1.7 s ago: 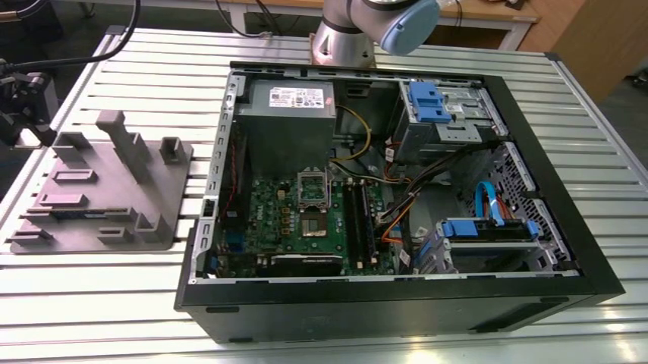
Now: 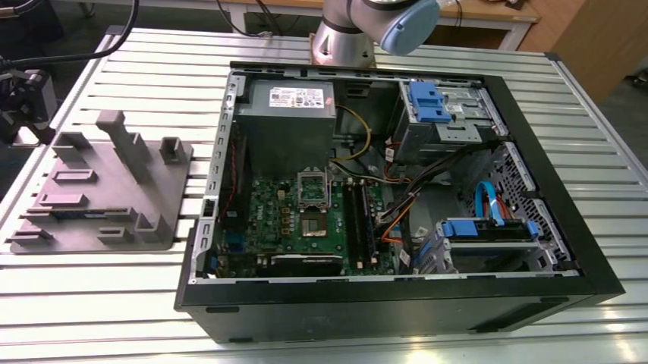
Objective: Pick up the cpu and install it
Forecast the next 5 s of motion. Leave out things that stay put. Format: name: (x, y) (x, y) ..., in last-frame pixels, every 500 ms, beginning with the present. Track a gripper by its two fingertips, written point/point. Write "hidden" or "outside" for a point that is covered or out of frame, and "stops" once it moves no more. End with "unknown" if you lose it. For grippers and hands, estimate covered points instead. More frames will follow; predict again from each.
square silver CPU chip: (26, 138) (25, 136) (25, 136) (24, 136) (23, 135) (21, 133) (18, 130) (16, 127) (14, 125) stops
black robot gripper: (10, 140)/(44, 141) (9, 139)/(43, 140) (8, 139)/(42, 139) (8, 138)/(41, 138) (7, 138)/(40, 138) (5, 135)/(38, 135) (3, 132)/(36, 132) (1, 129)/(34, 129) (0, 127)/(32, 127) stops

